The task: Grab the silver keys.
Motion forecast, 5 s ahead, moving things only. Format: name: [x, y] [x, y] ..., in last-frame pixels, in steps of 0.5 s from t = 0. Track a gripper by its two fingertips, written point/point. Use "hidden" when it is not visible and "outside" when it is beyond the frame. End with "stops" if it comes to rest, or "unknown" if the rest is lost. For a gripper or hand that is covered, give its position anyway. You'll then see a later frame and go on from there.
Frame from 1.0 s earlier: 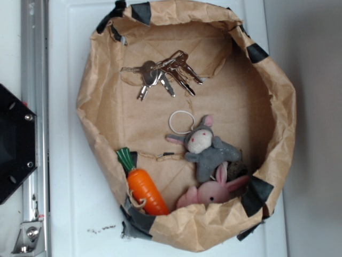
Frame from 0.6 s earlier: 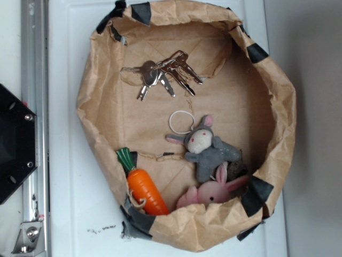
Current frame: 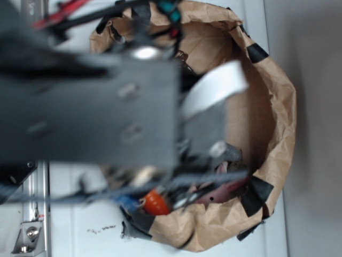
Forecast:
robot's right gripper: [129, 109]/[157, 170] [159, 71]/[192, 124] [157, 65]/[186, 112] [156, 67]/[186, 114] [156, 68]/[186, 115] [165, 68]/[188, 112] [160, 47]/[183, 93] [158, 44]/[181, 89] [150, 63]/[170, 111] [151, 71]/[170, 117] [157, 54]/[178, 100]

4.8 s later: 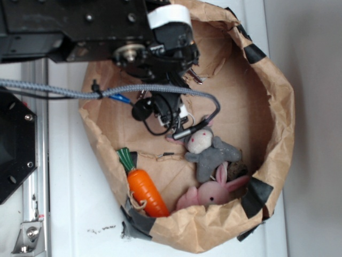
robot's right gripper: [155, 63]/[176, 110] [157, 42]/[181, 87] [158, 45]/[180, 89] [156, 65]/[175, 108] [159, 67]/[179, 109] [169, 62]/[190, 102] [173, 70]/[186, 95] [172, 79]/[178, 90] [171, 77]/[176, 88] [161, 86]/[167, 100] [160, 82]/[167, 97]

